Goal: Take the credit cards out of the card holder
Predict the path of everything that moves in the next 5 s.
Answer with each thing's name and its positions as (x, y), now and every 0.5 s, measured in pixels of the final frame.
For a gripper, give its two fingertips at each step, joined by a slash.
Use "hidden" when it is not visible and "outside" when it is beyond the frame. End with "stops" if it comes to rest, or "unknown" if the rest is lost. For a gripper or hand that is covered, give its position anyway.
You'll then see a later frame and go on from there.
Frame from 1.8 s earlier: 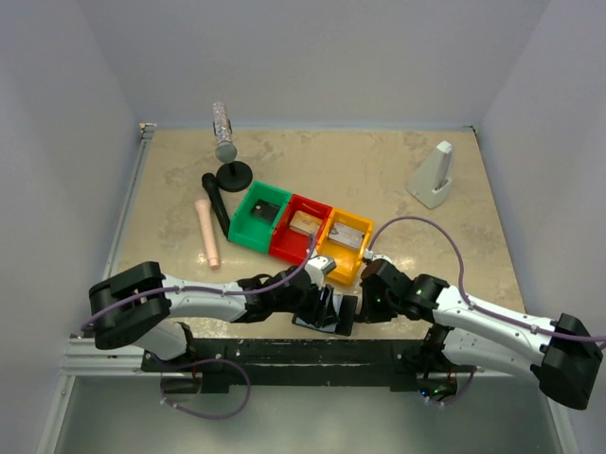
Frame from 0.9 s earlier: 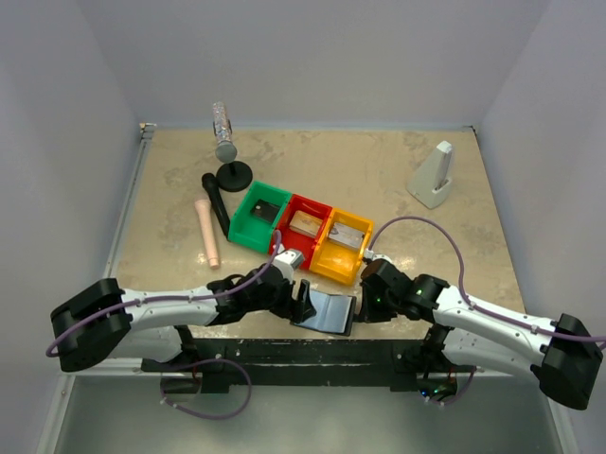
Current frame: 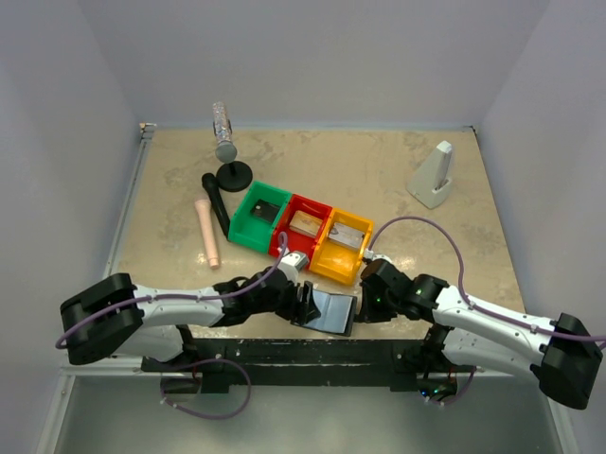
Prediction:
robot's left gripper: (302, 306)/(320, 314) (309, 311)/(325, 318) (319, 314)/(334, 323) (332, 316)/(346, 327) (319, 306)/(335, 318) (298, 309)/(318, 317) (299, 305)/(319, 313) (299, 305)/(318, 313) (304, 308)/(322, 316) (301, 306)/(320, 313) (306, 310)/(323, 316)

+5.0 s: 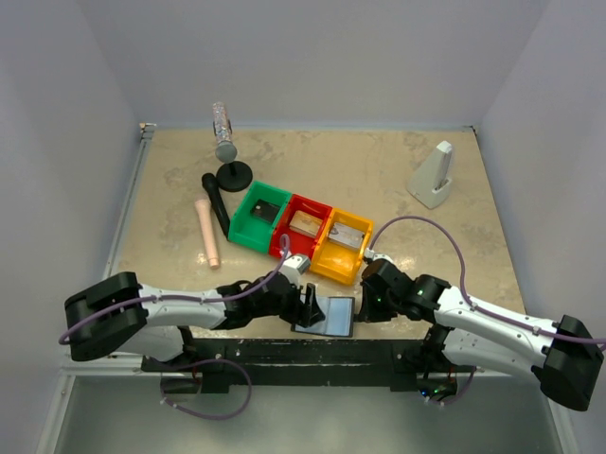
robot's left gripper: (307, 310)/(324, 317) (312, 314)/(328, 321) (315, 312)/(331, 320) (344, 313)/(360, 323) (322, 294)/(332, 301) (300, 310)/(300, 310) (303, 311)/(303, 311) (303, 312)/(303, 312) (305, 309)/(305, 309) (308, 311)/(308, 311) (311, 310)/(311, 310)
robot's right gripper: (360, 318)/(360, 318) (361, 318)/(361, 318) (360, 318)/(365, 318) (365, 317)/(379, 317) (356, 312)/(363, 311) (323, 309)/(328, 308) (322, 314)/(327, 315) stops

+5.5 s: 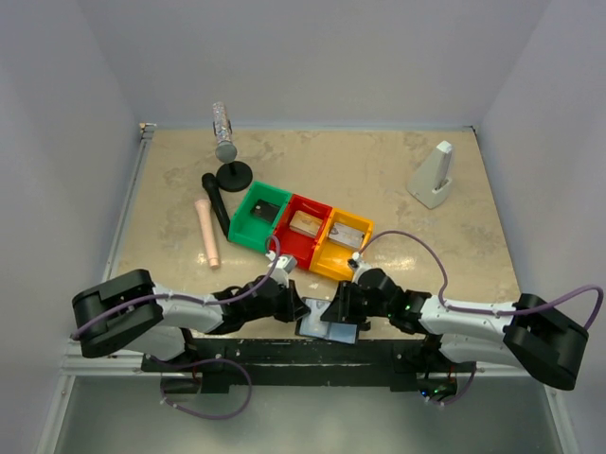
silver credit card: (317, 318) (315, 318) (314, 317) (316, 318) (316, 318) (318, 319) (319, 319) (320, 318) (323, 317) (327, 314) (330, 311)
robot's left gripper: (310, 311)/(310, 311) (307, 311)/(307, 311) (306, 311)/(306, 311) (306, 314)/(306, 314) (303, 315)/(304, 315) (299, 315)/(299, 315) (300, 315)/(300, 315) (298, 314)/(298, 314) (298, 314)/(298, 314) (297, 313)/(297, 313) (290, 289)/(301, 294)
robot's right gripper: (321, 318)/(327, 319) (318, 316)/(323, 317) (315, 314)/(320, 316) (312, 313)/(317, 315) (309, 313)/(314, 314) (313, 316)/(318, 317) (316, 316)/(320, 317) (318, 316)/(321, 316) (323, 315)/(323, 315) (340, 313)/(340, 313) (339, 301)/(339, 301)

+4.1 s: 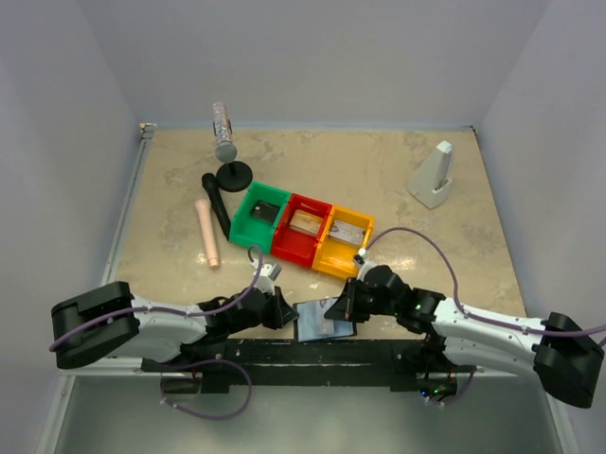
silver credit card: (325, 317) (328, 314) (331, 310) (327, 311) (322, 313) (322, 314) (323, 313) (334, 274) (345, 235) stops
robot's left gripper: (298, 314)/(298, 314) (293, 311)/(294, 311) (291, 291)/(302, 297) (310, 301)/(310, 310) (312, 308)/(312, 313) (314, 316)/(314, 316) (316, 318)/(316, 318) (326, 265)/(326, 265) (342, 240)/(342, 240) (346, 242)/(346, 242) (347, 241)/(347, 241)
robot's right gripper: (325, 316)/(325, 316) (343, 311)/(343, 311) (336, 305)/(336, 305) (325, 311)/(325, 311) (324, 312)/(324, 312) (324, 312)/(324, 312) (323, 319)/(331, 308) (369, 300)/(388, 290) (383, 307)/(403, 299) stops

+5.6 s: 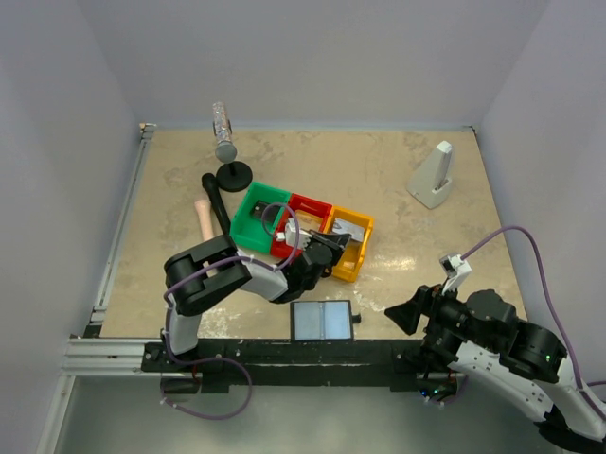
silver credit card: (347, 231) (347, 231) (347, 232) (347, 232) (347, 233) (348, 233) (348, 233) (344, 232) (337, 229) (327, 233) (316, 244)
robot's left gripper: (349, 235)/(349, 235) (349, 235)/(350, 234) (349, 236)/(349, 236) (348, 237)/(348, 237) (348, 238)/(348, 238) (346, 243)/(346, 243) (350, 240)/(350, 240) (350, 240)/(350, 240) (345, 236)/(345, 236) (325, 238)/(325, 238) (314, 251)/(314, 251)
robot's right gripper: (386, 310)/(406, 302) (386, 310)/(406, 302) (386, 310)/(406, 302) (386, 310)/(405, 303) (385, 311)/(405, 304) (385, 312)/(404, 304) (385, 314)/(404, 306) (385, 314)/(404, 306) (385, 314)/(404, 306) (369, 300)/(386, 294) (342, 283)/(356, 279)

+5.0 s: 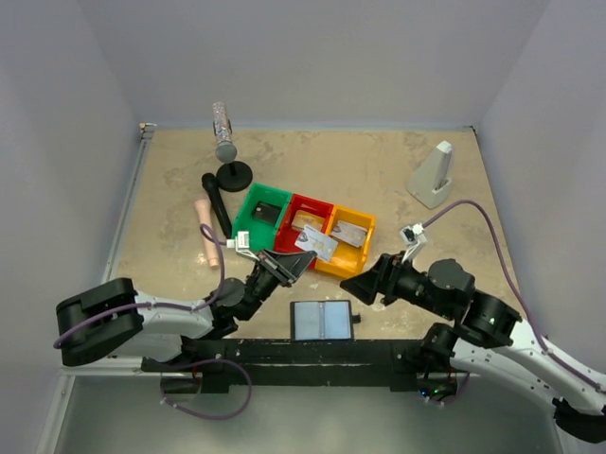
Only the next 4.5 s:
silver credit card: (316, 243) (312, 253) (313, 255) (321, 270) (331, 289) (336, 305) (333, 309) (333, 295) (333, 267) (335, 249)
robot's left gripper: (314, 251)/(314, 251) (309, 261)/(309, 261) (310, 267)/(310, 267) (312, 269)/(312, 269) (282, 258)/(278, 267) (318, 291)/(312, 303) (319, 300)/(316, 305) (320, 306)/(320, 306) (314, 269)/(314, 269) (319, 243)/(319, 243)
robot's right gripper: (342, 283)/(356, 279) (327, 278)/(341, 276) (320, 273)/(329, 270) (322, 270)/(322, 270) (340, 295)/(340, 295) (350, 319)/(350, 319) (346, 318)/(346, 318) (345, 320)/(347, 314) (344, 284)/(352, 277) (334, 258)/(340, 255)

